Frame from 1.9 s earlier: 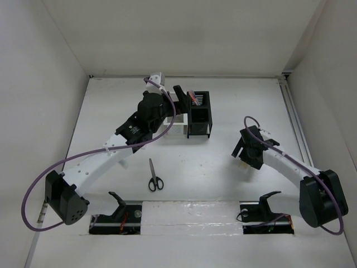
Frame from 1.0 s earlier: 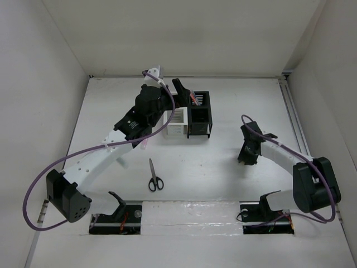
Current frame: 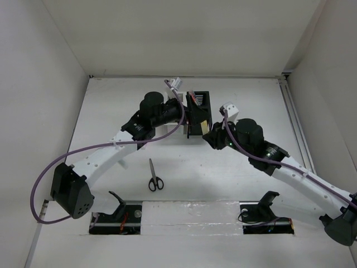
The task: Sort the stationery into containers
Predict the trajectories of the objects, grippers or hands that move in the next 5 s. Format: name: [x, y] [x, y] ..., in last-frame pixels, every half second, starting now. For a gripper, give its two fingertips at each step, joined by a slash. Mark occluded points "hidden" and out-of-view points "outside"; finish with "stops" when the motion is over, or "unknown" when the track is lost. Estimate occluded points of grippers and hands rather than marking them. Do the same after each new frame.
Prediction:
yellow highlighter: [205, 128] [201, 126] [194, 114] hidden hidden hidden [181, 102] stops
robot's left gripper: [196, 112]/[210, 114] [199, 115]/[206, 116] [192, 102]/[195, 102] [172, 76]/[175, 76] [171, 78]/[174, 78] [167, 88]/[181, 86] [157, 79]/[179, 73] [138, 117]/[158, 108] [125, 149]/[141, 134] [118, 168]/[130, 152] [120, 172]/[129, 160]
robot's right gripper: [203, 135]/[207, 133] [199, 133]/[203, 131] [198, 134]/[214, 125] [204, 145]/[219, 135] [205, 147]/[219, 137] [204, 148]/[219, 137] [201, 149]/[216, 139] [198, 149]/[213, 138] [193, 154]/[206, 142] [189, 159]/[199, 145] [189, 160]/[198, 145]

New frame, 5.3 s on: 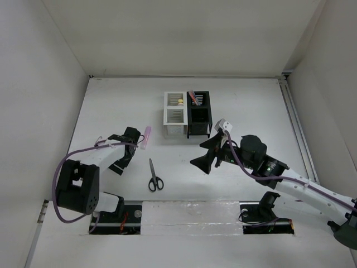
green highlighter: hidden hidden hidden hidden [163, 118] [184, 120] [185, 121] [184, 119] [179, 110] [172, 99] [174, 85]
robot's left gripper: [117, 170]/[124, 160] [121, 163]/[122, 161] [122, 165]/[123, 163] [132, 145]/[133, 143] [165, 128]/[167, 128] [182, 129]/[183, 131] [184, 129]/[185, 131] [185, 131]/[186, 132] [152, 116]/[169, 114] [125, 130]/[143, 120] [131, 134]/[150, 125]
robot's right gripper: [190, 161]/[199, 146] [190, 161]/[199, 146] [191, 162]/[199, 146] [199, 145]/[212, 133] [192, 120]/[205, 112] [191, 122]/[197, 109] [184, 123]/[185, 112] [182, 118]/[182, 115] [177, 99]/[178, 95] [167, 94]/[169, 91] [171, 79]/[173, 76]

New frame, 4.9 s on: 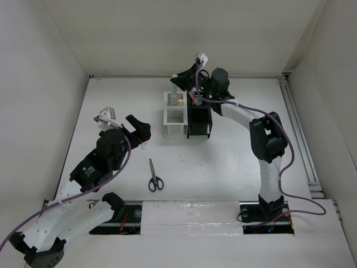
green highlighter: [174, 85] hidden [181, 97] [181, 97] [181, 97] [181, 97] [181, 97] [181, 97] [181, 97] [181, 97] hidden
pink highlighter: [146, 137] [146, 137] hidden hidden hidden hidden hidden hidden [146, 135] hidden [159, 120]
robot's left gripper: [130, 134]/[149, 125] [132, 134]/[151, 126] [137, 143]/[156, 135] [138, 144]/[156, 138] [139, 139]/[156, 135] [139, 139]/[155, 135] [138, 141]/[151, 137] [143, 138]/[148, 136] [144, 137]/[148, 136] [144, 123]/[147, 121] [162, 128]/[166, 128]
robot's right gripper: [171, 79]/[173, 77] [168, 90]/[176, 80] [177, 90]/[184, 73] [184, 119]/[190, 100] [183, 132]/[186, 110] [182, 136]/[185, 113] [181, 137]/[184, 114] [181, 137]/[184, 114] [182, 135]/[187, 112] [181, 121]/[189, 103] [168, 88]/[182, 81]

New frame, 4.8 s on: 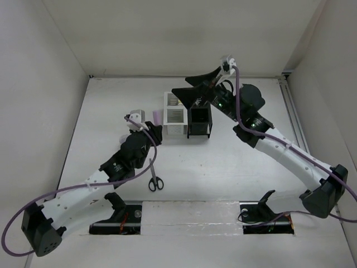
pink highlighter: [157, 119] [166, 122] [169, 123] [166, 122] [167, 109] [173, 96] [173, 91] hidden [175, 104] stops
robot's left gripper: [156, 126]/[159, 125] [167, 130]/[171, 130] [166, 126]/[171, 127] [166, 122]/[171, 123] [147, 122]/[170, 119] [131, 134]/[152, 125] [137, 136]/[158, 129] [135, 140]/[155, 131] [118, 143]/[133, 128] [120, 145]/[134, 130] [120, 146]/[132, 131]
robot's right gripper: [173, 88]/[185, 78] [164, 103]/[177, 99] [163, 114]/[173, 110] [163, 115]/[165, 114] [164, 99]/[166, 97] [168, 91]/[170, 89] [169, 83]/[171, 80] [167, 96]/[175, 83] [169, 84]/[183, 69] [177, 108]/[191, 95] [176, 113]/[188, 101]

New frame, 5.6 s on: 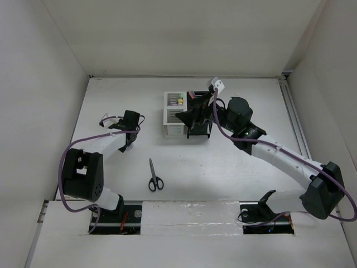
small clear jar of paper clips: [127, 143] [127, 143] hidden hidden hidden hidden hidden hidden [175, 121] stops
robot's left gripper: [121, 145]/[128, 136] [122, 144]/[128, 136] [132, 110]/[141, 103] [169, 110]/[180, 107] [170, 111]/[181, 109] [169, 113]/[180, 111] [165, 110]/[186, 106] [138, 135]/[158, 126] [144, 171]/[164, 162] [150, 191]/[169, 185] [153, 190]/[171, 185]
robot's right gripper: [176, 113]/[188, 101] [176, 113]/[189, 100] [191, 105]/[206, 95] [206, 101]/[223, 94] [206, 103]/[223, 96] [206, 103]/[223, 96] [204, 104]/[221, 98] [205, 105]/[222, 98] [199, 113]/[214, 104] [198, 116]/[213, 107] [198, 116]/[213, 107]

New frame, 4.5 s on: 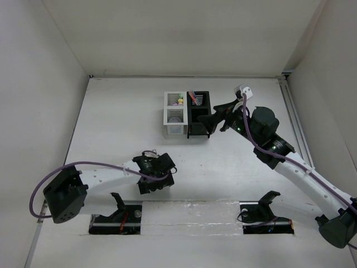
black-handled scissors: hidden hidden [156, 176] [157, 175] [161, 174] [170, 175] [173, 184] [172, 181] [172, 164] [178, 146] [180, 141]
robot's left gripper: [150, 190]/[169, 184] [153, 190]/[171, 185] [158, 183]/[177, 179] [162, 178]/[180, 175] [167, 178]/[178, 176] [185, 181]/[186, 181] [183, 190]/[184, 190] [177, 190]/[178, 190] [183, 173]/[184, 173] [191, 158]/[193, 158] [193, 153]/[194, 153]
robot's right gripper: [198, 116]/[213, 107] [198, 116]/[213, 107] [198, 117]/[212, 107] [198, 117]/[212, 107] [198, 117]/[213, 107] [199, 117]/[213, 107] [205, 112]/[220, 104] [203, 113]/[216, 107] [196, 121]/[206, 113] [188, 131]/[191, 122] [180, 134]/[182, 127]

